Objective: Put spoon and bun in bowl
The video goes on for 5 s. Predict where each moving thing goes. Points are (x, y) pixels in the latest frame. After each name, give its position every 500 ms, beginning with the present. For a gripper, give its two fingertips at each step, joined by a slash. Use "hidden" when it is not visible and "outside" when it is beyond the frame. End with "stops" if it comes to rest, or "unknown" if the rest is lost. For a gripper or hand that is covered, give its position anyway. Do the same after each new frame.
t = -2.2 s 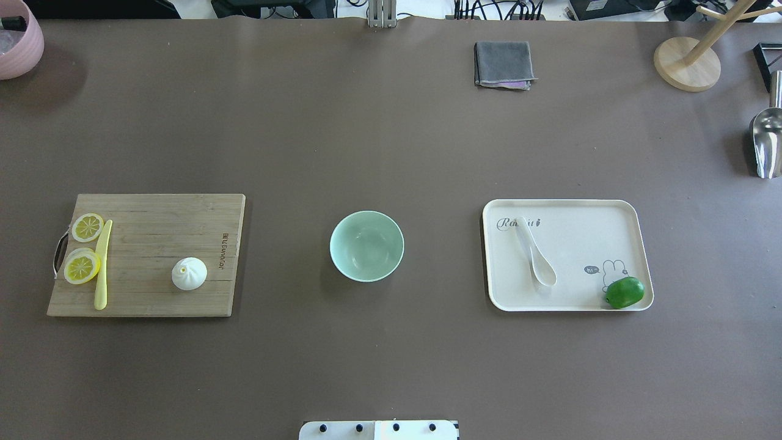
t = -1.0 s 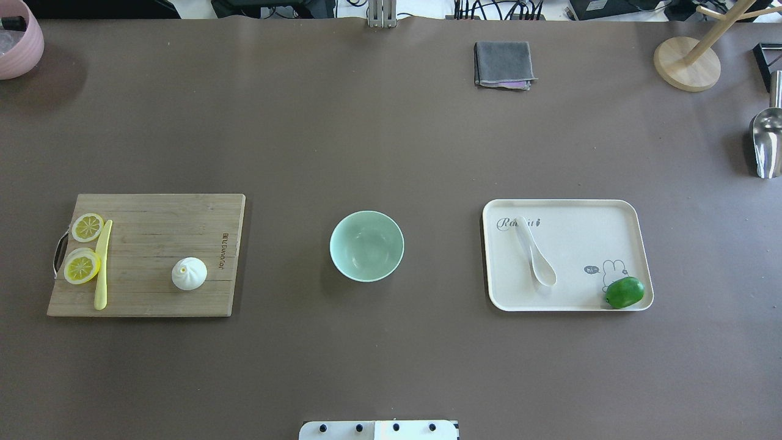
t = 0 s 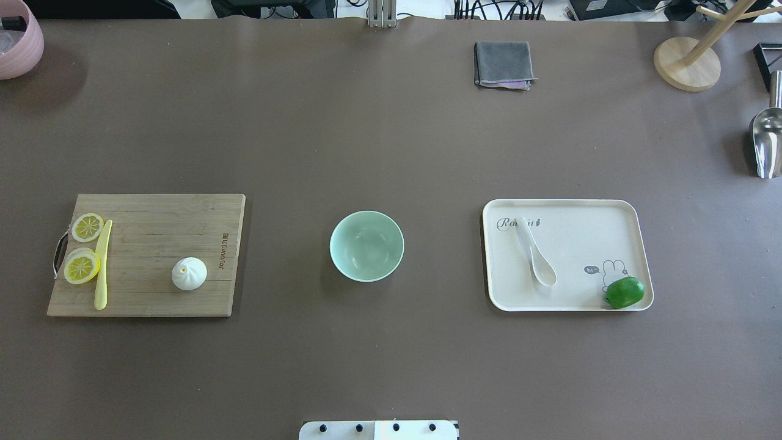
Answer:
white ceramic spoon: (538, 257) (538, 257) (538, 257) (538, 257) (538, 257) (538, 257) (538, 257) (537, 256) (508, 237) (441, 230) (389, 245)
robot's left gripper: outside outside outside (38, 171)/(87, 171) (71, 178)/(119, 180) (72, 179)/(120, 181) (72, 180)/(120, 181) (72, 179)/(120, 180) (75, 178)/(123, 179) (80, 185)/(128, 185) (116, 224)/(163, 226)
robot's right gripper: outside outside (741, 166)/(781, 154) (604, 186)/(645, 180) (528, 226)/(565, 218) (519, 243)/(548, 236) (525, 247)/(536, 244) (526, 246)/(534, 244) (503, 224)/(511, 224) (434, 207)/(441, 212) (395, 228)/(402, 233)

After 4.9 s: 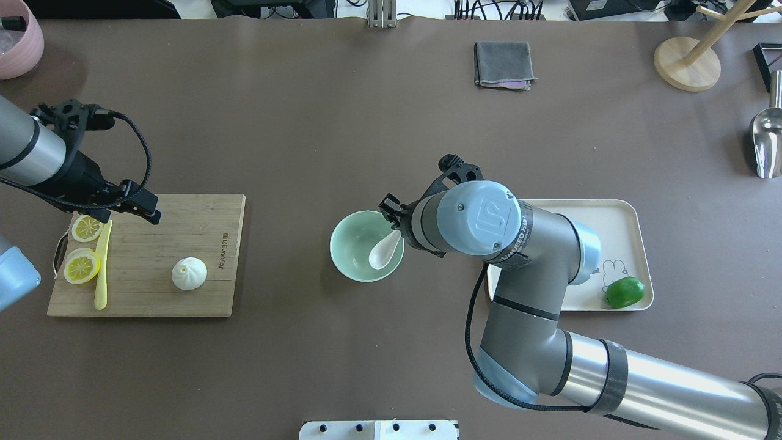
white ceramic spoon: (390, 243) (385, 247) (379, 243) stops
white steamed bun: (189, 274) (189, 274) (189, 274) (189, 274) (189, 274) (214, 264) (287, 239) (348, 229) (358, 238) stops
robot's left gripper: (107, 214)/(154, 216) (134, 244)/(180, 249) (148, 261)/(191, 268) (160, 269)/(194, 275) (175, 273)/(192, 276) (201, 267)/(204, 267) (278, 237)/(281, 237) (333, 223)/(349, 221) (259, 209)/(307, 204) (126, 173)/(170, 183) outside
robot's right gripper: (398, 223)/(405, 229) (394, 226)/(404, 233) (405, 203)/(441, 231) (434, 204)/(472, 233) (439, 205)/(478, 232) (448, 202)/(487, 229) (493, 200)/(534, 224) (516, 194)/(558, 217) (530, 188)/(573, 211) (610, 193)/(658, 204) (724, 189)/(774, 188)

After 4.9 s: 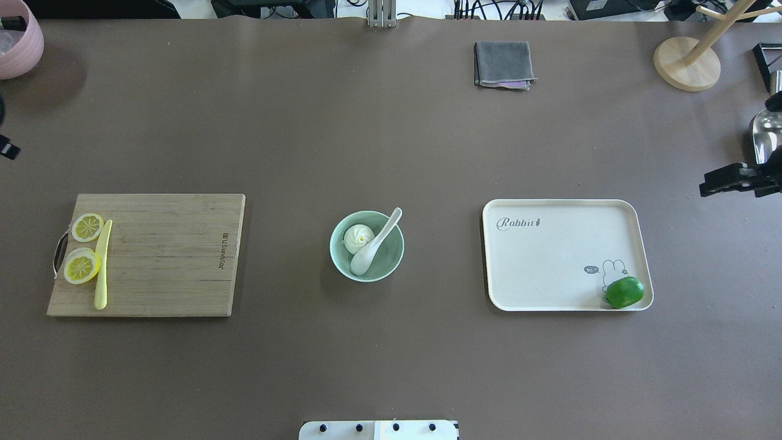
robot's left gripper: outside/(20, 155) outside outside outside outside outside outside outside outside outside outside
robot's right gripper: (699, 192)/(749, 192) outside outside outside outside outside outside outside outside outside outside

